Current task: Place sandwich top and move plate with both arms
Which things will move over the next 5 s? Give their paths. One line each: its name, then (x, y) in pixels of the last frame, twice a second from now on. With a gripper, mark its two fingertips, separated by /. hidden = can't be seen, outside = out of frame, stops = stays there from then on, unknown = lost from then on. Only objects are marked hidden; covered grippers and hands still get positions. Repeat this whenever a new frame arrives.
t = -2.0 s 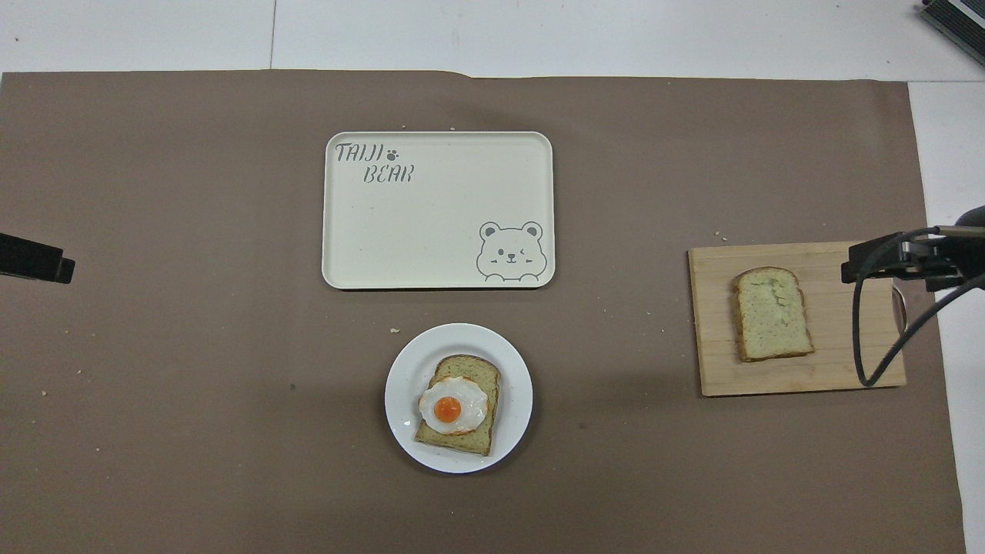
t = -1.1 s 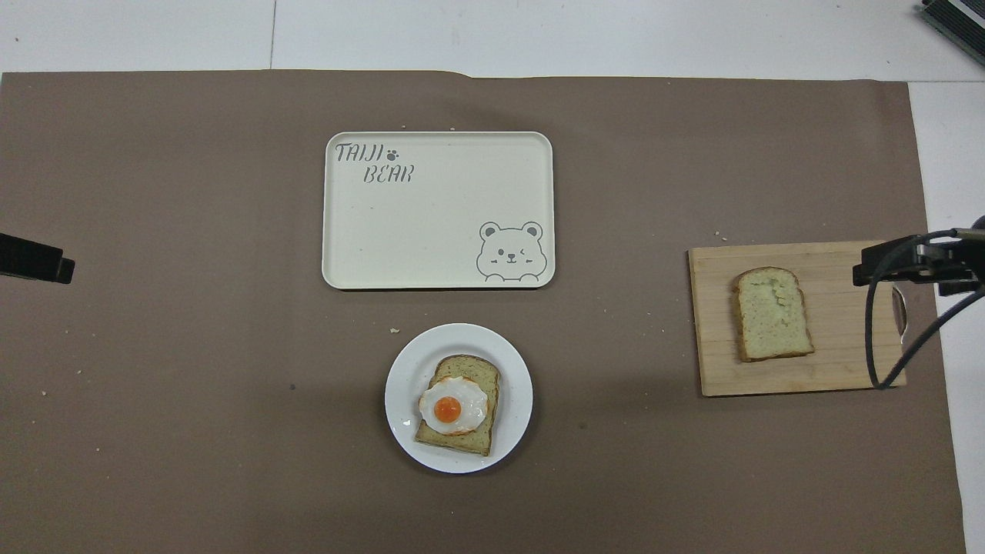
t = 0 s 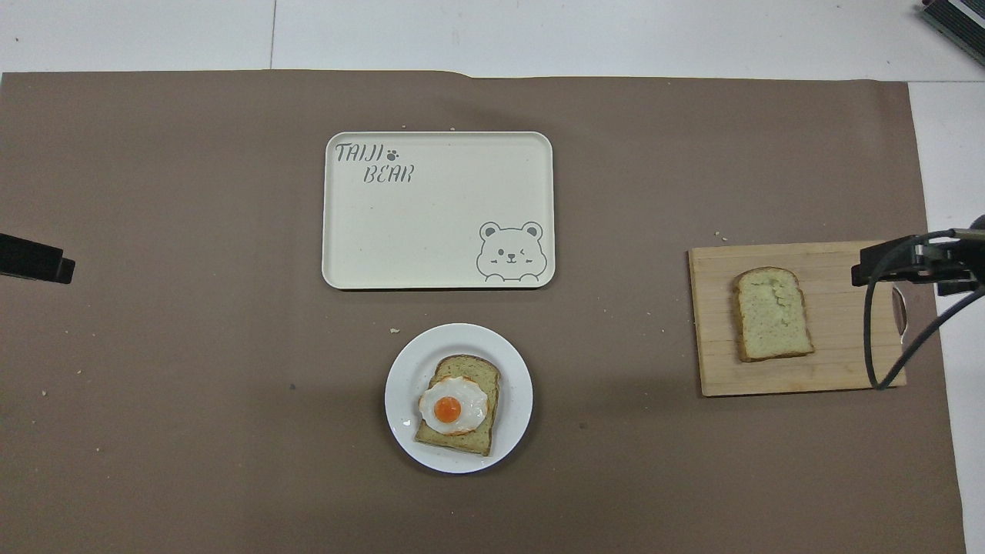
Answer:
plain bread slice: (773, 314) (773, 314) (773, 314) (773, 314) (773, 314) (773, 314) (773, 314) (773, 314) (774, 315) (759, 311) (718, 297)
robot's right gripper: (938, 285)/(858, 276) (938, 285)/(858, 276) (938, 285)/(858, 276) (938, 285)/(858, 276) (911, 274)/(836, 266) (869, 290)/(806, 283) (824, 297)/(771, 292) (824, 316)/(774, 311) (806, 319)/(786, 318) (801, 320)/(798, 320) (750, 304)/(748, 304)

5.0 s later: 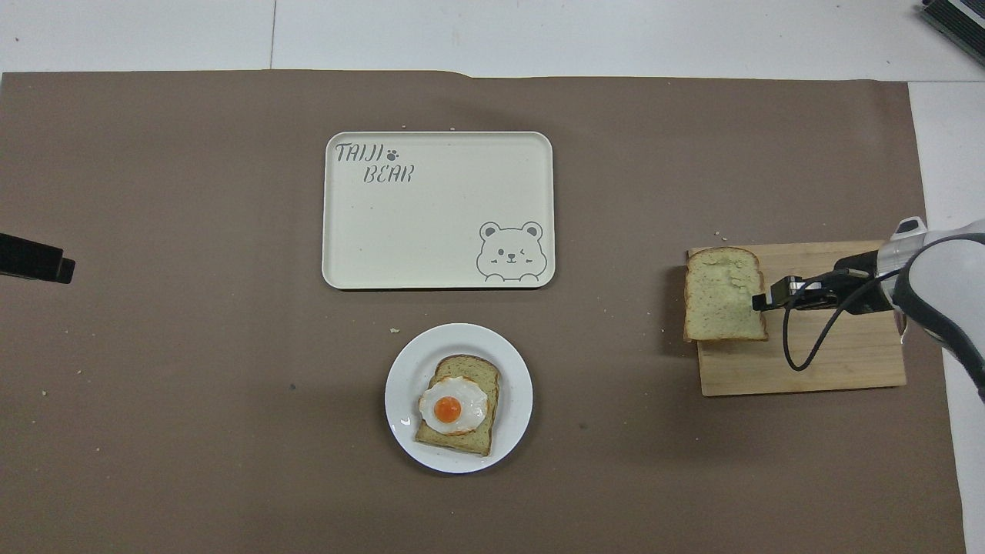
plain bread slice: (725, 295) (618, 320) (522, 337) (451, 375) (456, 386) stops
robot's left gripper: (62, 267)/outside (62, 267)/outside (62, 267)/outside (62, 267)/outside (62, 267)/outside (62, 267)/outside (64, 275)/outside (65, 279)/outside (117, 279)/(38, 271) (275, 334)/(214, 324) (376, 365)/(327, 362)
robot's right gripper: (756, 304)/(754, 303) (653, 321)/(650, 321) (556, 342)/(553, 342) (483, 385)/(480, 384) (496, 396)/(482, 393) (587, 384)/(543, 371) (729, 325)/(675, 317) (842, 284)/(768, 286) (902, 267)/(822, 263) (895, 260)/(816, 255) (905, 259)/(824, 255)

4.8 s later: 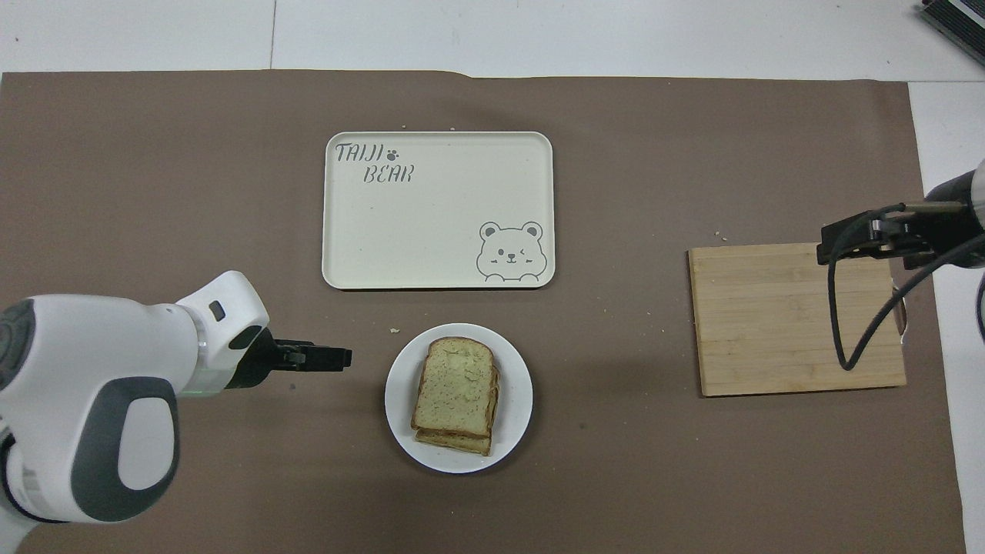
plain bread slice: (456, 386) (456, 386) (459, 388) (464, 389) (471, 387) (484, 372) (490, 344) (476, 294) (449, 227) (422, 170) (426, 178)
white round plate: (459, 399) (459, 399) (462, 399) (467, 400) (473, 398) (482, 385) (485, 358) (475, 308) (448, 240) (421, 182) (426, 189)
bread slice with fried egg: (459, 405) (459, 405) (462, 405) (466, 406) (472, 404) (482, 392) (487, 365) (477, 317) (452, 248) (427, 189) (430, 195)
robot's left gripper: (344, 354)/(292, 348) (412, 384)/(374, 385) (412, 391)/(393, 392) (416, 397)/(398, 397) (412, 397)/(407, 397) (420, 379)/(416, 380) (423, 349)/(421, 349) (408, 303)/(406, 304) (376, 236)/(374, 237) (358, 191)/(357, 193) (366, 201)/(365, 202)

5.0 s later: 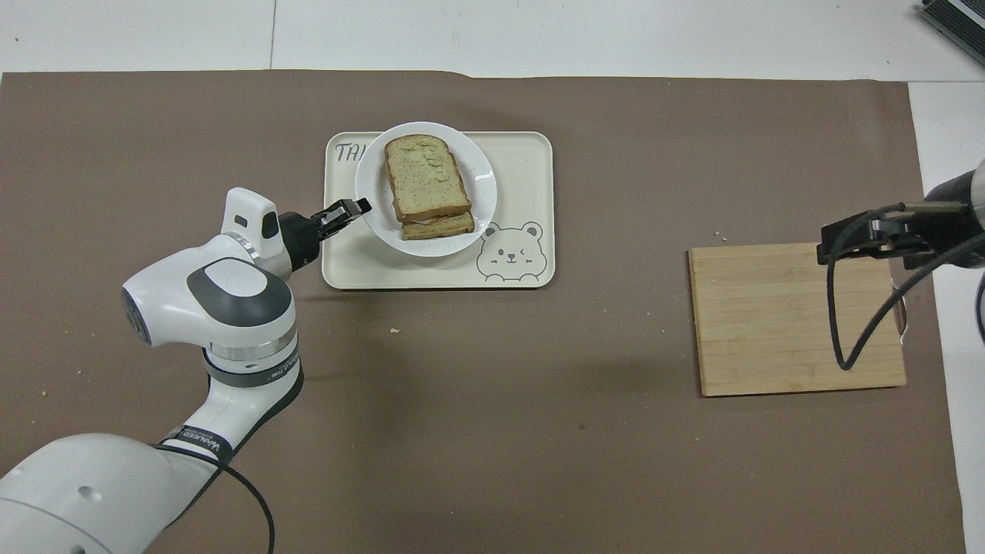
robot's left gripper: (368, 201)/(366, 203) (382, 210)/(366, 220) (361, 194)/(346, 201) (339, 166)/(321, 172) (316, 157)/(299, 164) (284, 201)/(239, 199) (196, 222)/(136, 220) (84, 245)/(3, 232) (32, 253)/outside (31, 252)/outside (5, 253)/outside

